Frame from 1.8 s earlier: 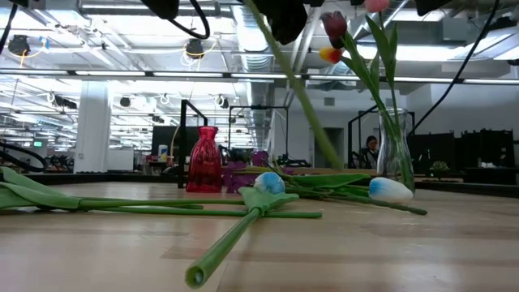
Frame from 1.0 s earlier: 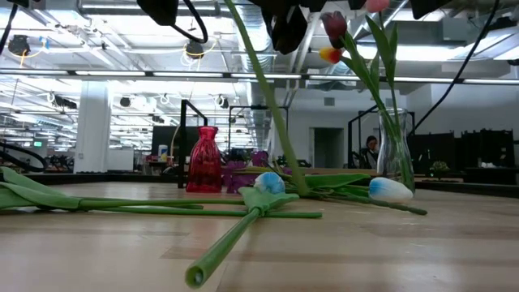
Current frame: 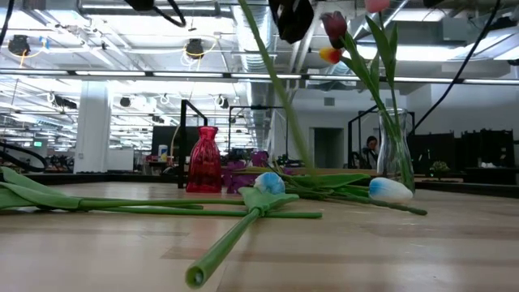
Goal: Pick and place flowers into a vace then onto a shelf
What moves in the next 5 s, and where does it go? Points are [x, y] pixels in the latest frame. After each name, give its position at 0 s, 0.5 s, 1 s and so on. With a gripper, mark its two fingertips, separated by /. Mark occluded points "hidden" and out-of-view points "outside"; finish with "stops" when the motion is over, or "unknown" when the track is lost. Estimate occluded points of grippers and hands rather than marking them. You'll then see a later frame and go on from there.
crimson tulip: [268, 65] hidden hidden [429, 14] [418, 25] [406, 35] [402, 39] [401, 41] [401, 42] [401, 45] [399, 56]
robot's right gripper: outside outside outside outside outside [398, 8]/[398, 8] [395, 9]/[395, 9] [395, 9]/[395, 9] [395, 10]/[395, 10] [395, 10]/[396, 11] [394, 27]/[396, 28]

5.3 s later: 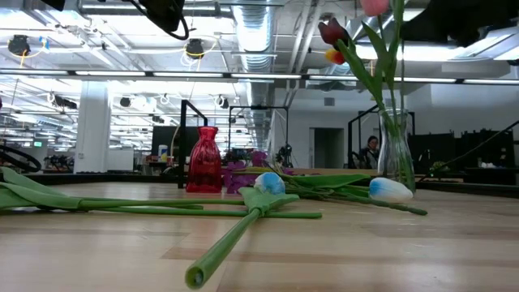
crimson tulip: [397, 63] [394, 88] [392, 101] stops
robot's right gripper: [393, 33]/[397, 35] [392, 53]/[397, 58] [398, 69]/[400, 71] [406, 72]/[407, 74] [447, 72]/[440, 82] outside outside/[516, 64] [419, 75]/[399, 94] [307, 85]/[303, 99] [204, 70]/[212, 84] [211, 126]/[215, 134]

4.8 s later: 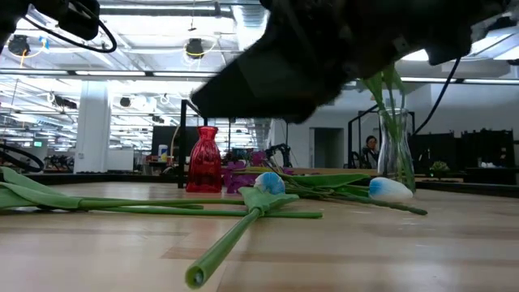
orange tulip: [122, 205] [122, 205] [122, 205] [122, 205] [122, 205] [122, 205] [122, 204] [123, 194] [124, 130] [126, 33] [136, 38]
blue and white tulip: [252, 215] [252, 215] [268, 217] [289, 218] [288, 218] [285, 218] [273, 212] [286, 173] [294, 117] [285, 62] [279, 55]
curved green flower stem: [89, 201] [89, 201] [89, 201] [89, 201] [89, 201] [89, 201] [91, 202] [90, 195] [85, 130] [82, 30] [91, 207]
robot's right gripper: [197, 102]/[202, 113] [210, 129]/[214, 136] [159, 221]/[170, 215] [164, 217]/[174, 208] [174, 210]/[182, 202] [177, 209]/[185, 202] [206, 234]/[212, 228] [204, 221]/[204, 221] [201, 68]/[201, 68] [204, 26]/[204, 26] [200, 30]/[200, 30]

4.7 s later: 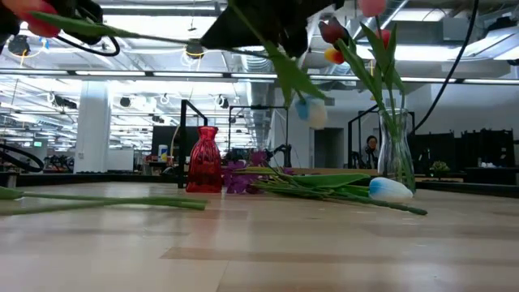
orange tulip: [130, 35] [141, 40] [150, 47] hidden hidden [218, 2] [210, 2] [197, 11] [182, 26] [166, 41] [191, 53]
blue and white tulip: [280, 57] [278, 53] [278, 54] [272, 50] [269, 42] [278, 57] [279, 61] [245, 93] [190, 144] [134, 195] [130, 193]
robot's left gripper: outside outside outside [131, 12]/outside outside outside outside outside outside [155, 7]/[155, 7] [189, 14]/[189, 14]
robot's right gripper: [206, 43]/[206, 43] [212, 30]/[212, 30] [222, 50]/[222, 50] [190, 24]/[190, 24] outside outside outside outside outside outside outside/[176, 2]

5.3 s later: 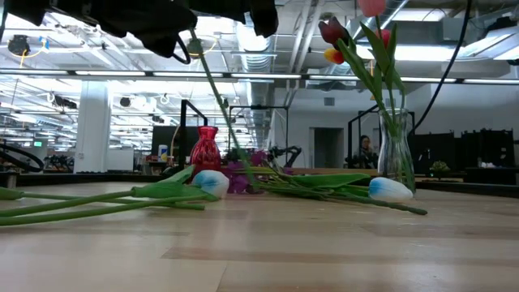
orange tulip: [200, 58] [202, 65] [202, 51] [236, 34] hidden [456, 14] [430, 28] [424, 34] hidden hidden hidden
robot's left gripper: [192, 19]/[192, 19] [190, 21]/[190, 21] outside outside outside outside outside outside outside outside outside
robot's right gripper: outside/[175, 0] [172, 6]/[173, 7] [175, 1]/[176, 2] outside outside outside outside outside outside outside outside

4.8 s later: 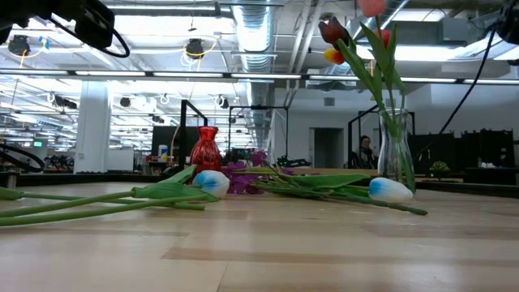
orange tulip: hidden hidden [473, 23] [433, 30] [415, 35] [409, 38] [406, 44] [400, 53] [402, 64] [402, 75] [406, 83]
robot's right gripper: outside outside outside outside outside outside outside [397, 0]/[396, 1] [393, 1]/[393, 5] [391, 16]/[391, 26] [393, 36]/[391, 47]

